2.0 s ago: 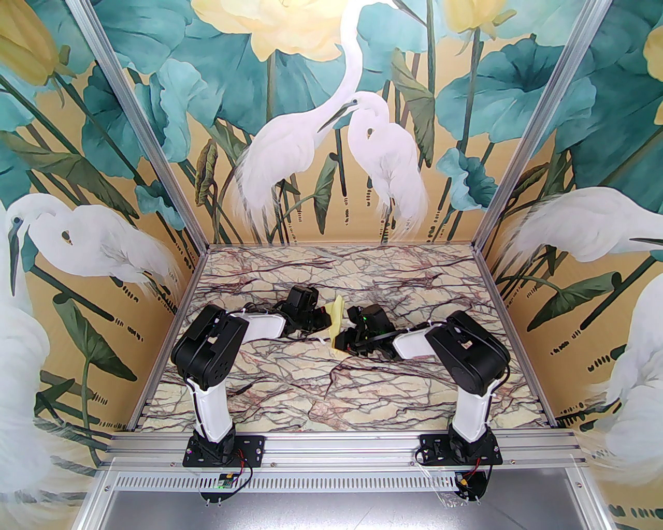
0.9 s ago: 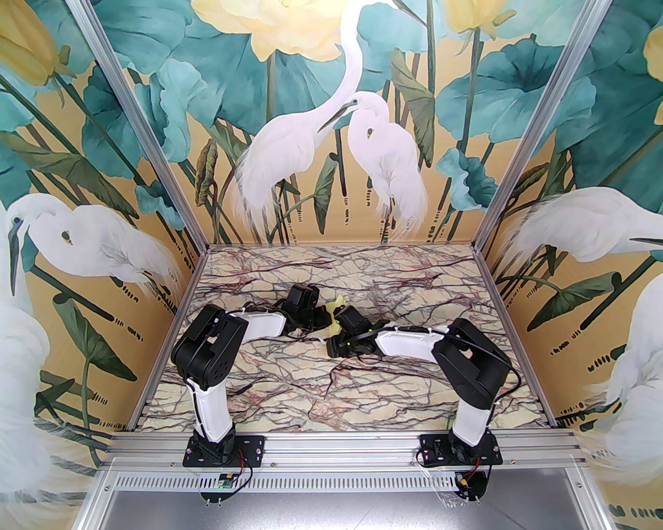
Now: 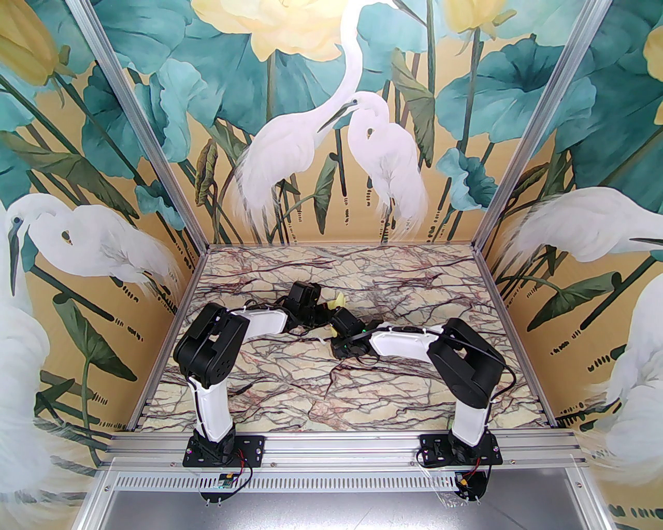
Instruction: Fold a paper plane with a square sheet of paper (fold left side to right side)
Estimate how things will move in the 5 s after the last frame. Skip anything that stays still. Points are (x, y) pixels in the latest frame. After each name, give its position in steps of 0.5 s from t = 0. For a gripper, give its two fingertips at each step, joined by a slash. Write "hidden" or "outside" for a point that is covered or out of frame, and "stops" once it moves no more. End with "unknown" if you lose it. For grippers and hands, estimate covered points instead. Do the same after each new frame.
right gripper: (334, 355)/(335, 358) (336, 356)/(337, 359) (343, 341)/(344, 344) stops

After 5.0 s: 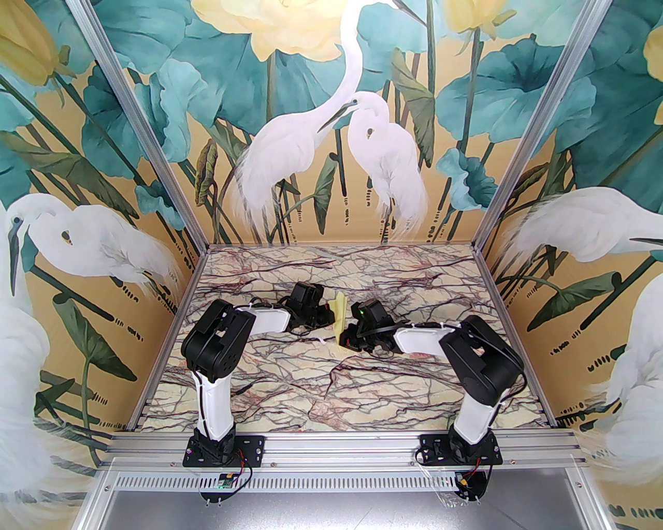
right gripper: (339, 343)/(340, 346) (338, 345)/(339, 348) (338, 345)/(339, 348) (338, 344)/(339, 347) (337, 339)/(338, 342) (337, 328)/(338, 332) (339, 324)/(340, 327) (339, 314)/(341, 317) (342, 310)/(343, 313) (342, 304)/(343, 307) (342, 300)/(343, 303)

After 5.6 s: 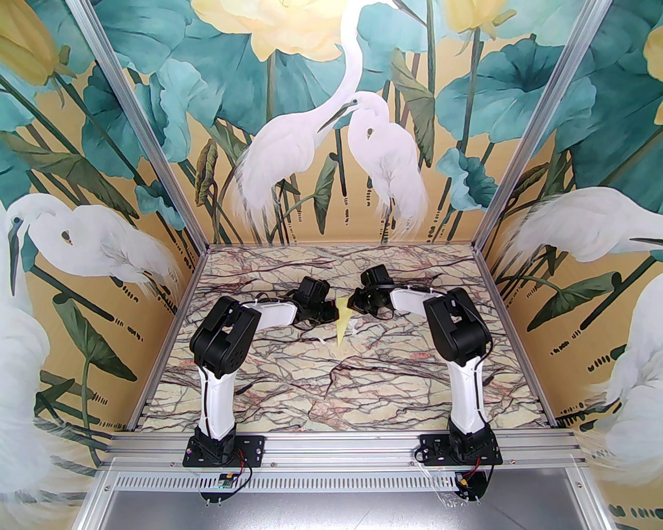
left gripper: (339, 316)/(339, 319) (339, 315)/(339, 318) (344, 313)/(344, 317) (346, 322)/(346, 325) (345, 331)/(345, 334) (345, 332)/(345, 335) (345, 332)/(345, 335) (346, 334)/(346, 337) (346, 335)/(346, 338) (347, 335)/(347, 339) (351, 324)/(351, 327)
right gripper: (347, 305)/(348, 308) (345, 307)/(346, 310) (346, 308)/(347, 312) (346, 308)/(347, 312) (346, 308)/(347, 312) (347, 308)/(348, 311) (354, 298)/(355, 301) (363, 293)/(364, 296) (362, 297)/(363, 300) (351, 307)/(352, 310) (351, 306)/(352, 310)

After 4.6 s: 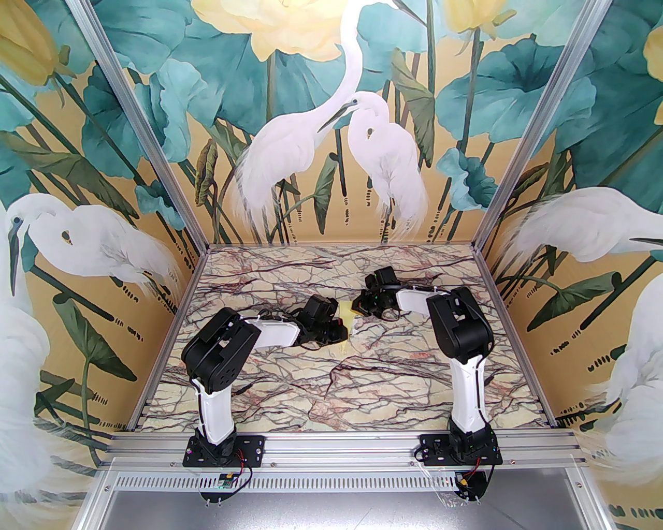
yellow paper plane: (346, 318) (346, 319) (346, 319) (347, 320) (348, 320) (350, 321) (352, 320) (356, 320) (362, 320) stops
left gripper: (347, 335)/(347, 339) (352, 321)/(352, 324) (349, 337)/(349, 340) (346, 353)/(346, 356) (339, 351)/(339, 354) (328, 334)/(328, 337) (321, 334)/(321, 337) (324, 334)/(324, 337) (344, 331)/(344, 334) (364, 329)/(365, 331) (367, 331)/(373, 330)
right gripper: (351, 306)/(352, 310) (351, 306)/(352, 310) (351, 306)/(352, 310) (351, 306)/(352, 310) (348, 306)/(351, 310) (341, 311)/(351, 312) (342, 317)/(354, 317) (350, 319)/(358, 319) (362, 320)/(366, 322) (371, 321)/(373, 324) (372, 320)/(374, 323)

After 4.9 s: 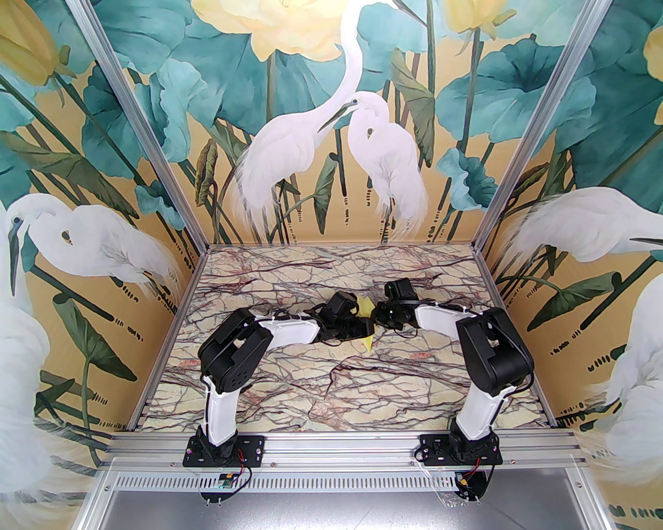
yellow paper plane: (366, 321) (367, 321) (368, 321) (367, 320) (335, 312) (312, 310) (309, 314) (310, 314) (307, 314) (302, 313) (301, 313)
left gripper: (368, 331)/(373, 330) (365, 331)/(373, 330) (365, 331)/(372, 330) (365, 331)/(369, 331) (333, 321)/(337, 321) (309, 317)/(313, 318) (305, 321)/(310, 322) (303, 320)/(313, 322) (302, 313)/(316, 315) (285, 310)/(297, 309) (259, 321)/(267, 320)
right gripper: (372, 320)/(374, 323) (373, 319)/(374, 322) (373, 318)/(376, 322) (375, 313)/(380, 319) (375, 310)/(381, 317) (375, 310)/(380, 317) (375, 310)/(380, 317) (375, 309)/(381, 316) (381, 307)/(387, 314) (401, 310)/(407, 318) (417, 318)/(423, 325)

